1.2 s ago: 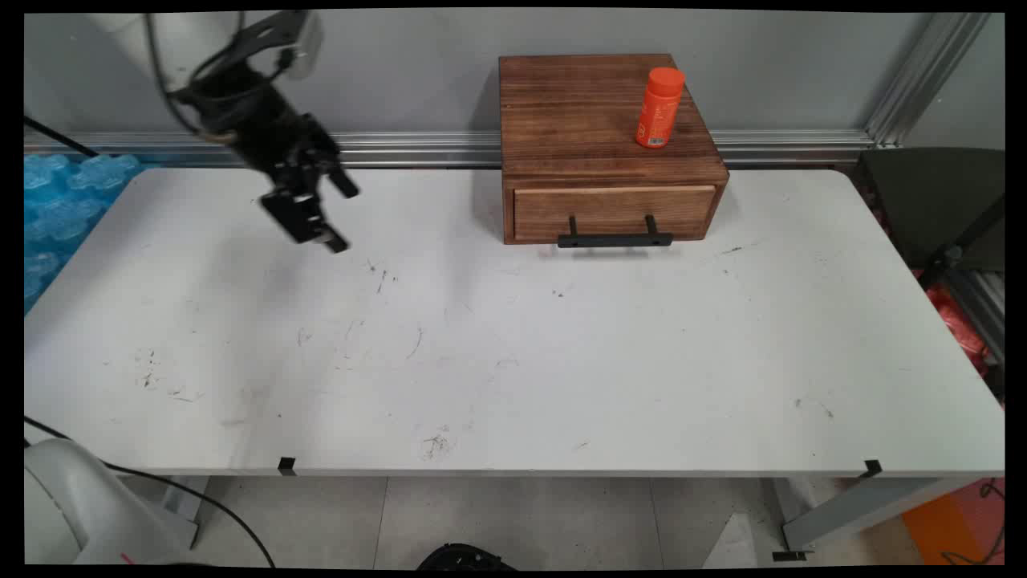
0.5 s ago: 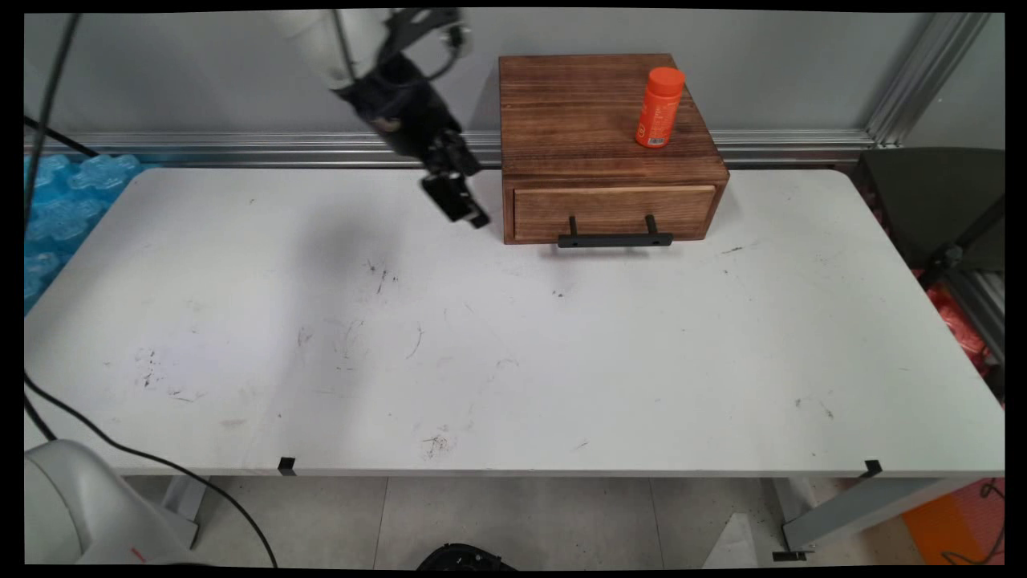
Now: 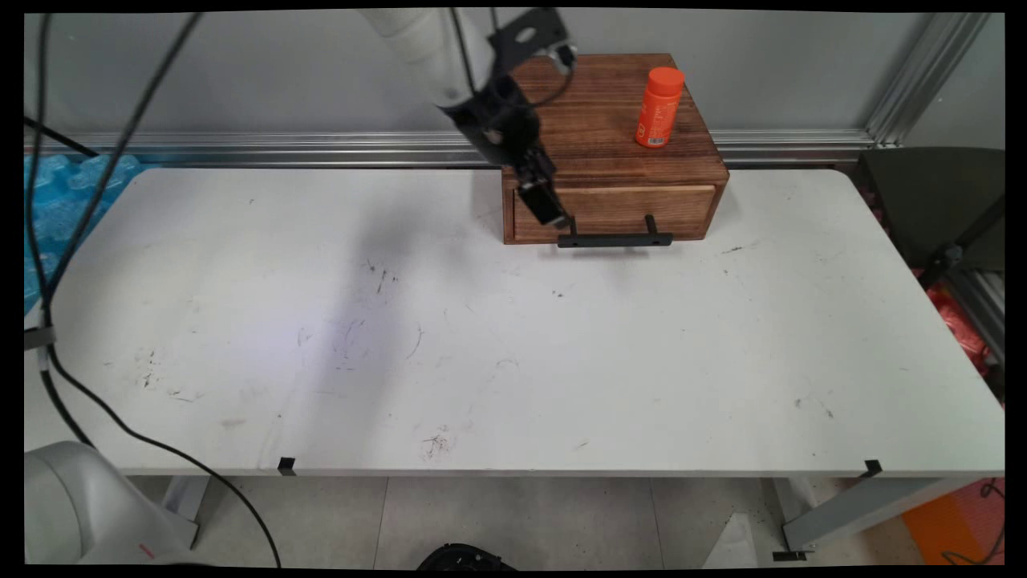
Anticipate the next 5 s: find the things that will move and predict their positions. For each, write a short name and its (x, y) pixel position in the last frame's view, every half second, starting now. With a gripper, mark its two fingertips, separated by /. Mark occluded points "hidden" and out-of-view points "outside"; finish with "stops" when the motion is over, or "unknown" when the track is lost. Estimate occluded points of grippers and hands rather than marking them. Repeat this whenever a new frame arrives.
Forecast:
wooden drawer with black handle: (613, 214) (613, 214) (613, 214) (613, 214) (614, 215) (616, 221) (619, 231) (622, 242) (626, 254) (629, 266) (633, 278)
small blue box: hidden hidden hidden hidden hidden hidden hidden hidden (618, 208) (621, 226) (625, 244)
small brown and gold packet: hidden hidden hidden hidden hidden hidden hidden hidden (672, 246) (678, 267) (684, 288)
robot gripper: (549, 177)/(563, 225) (571, 196)/(586, 243) (594, 216)/(608, 262) (614, 235)/(629, 280) (612, 241)/(627, 290) (610, 254)/(625, 306) (610, 273)/(624, 329) (610, 298)/(625, 357) (611, 324)/(627, 387) (614, 351)/(630, 419) (617, 378)/(633, 451)

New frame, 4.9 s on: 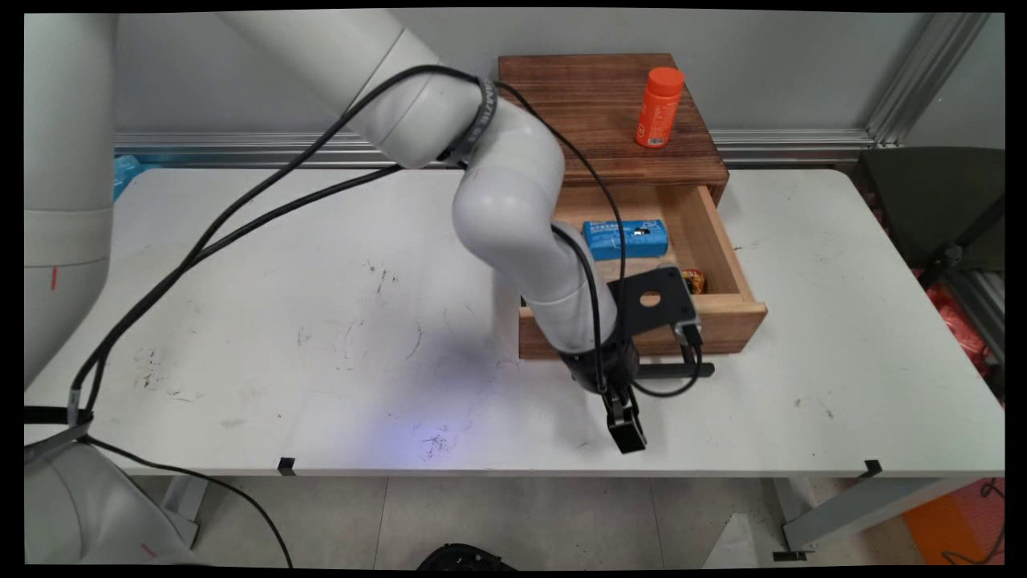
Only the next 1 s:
wooden drawer with black handle: (632, 275) (637, 287) (640, 297)
small blue box: (624, 239) (629, 257) (632, 271)
small brown and gold packet: (682, 283) (688, 304) (693, 321)
robot gripper: (616, 371)/(632, 443) (621, 398)/(637, 473) (625, 420)/(643, 501)

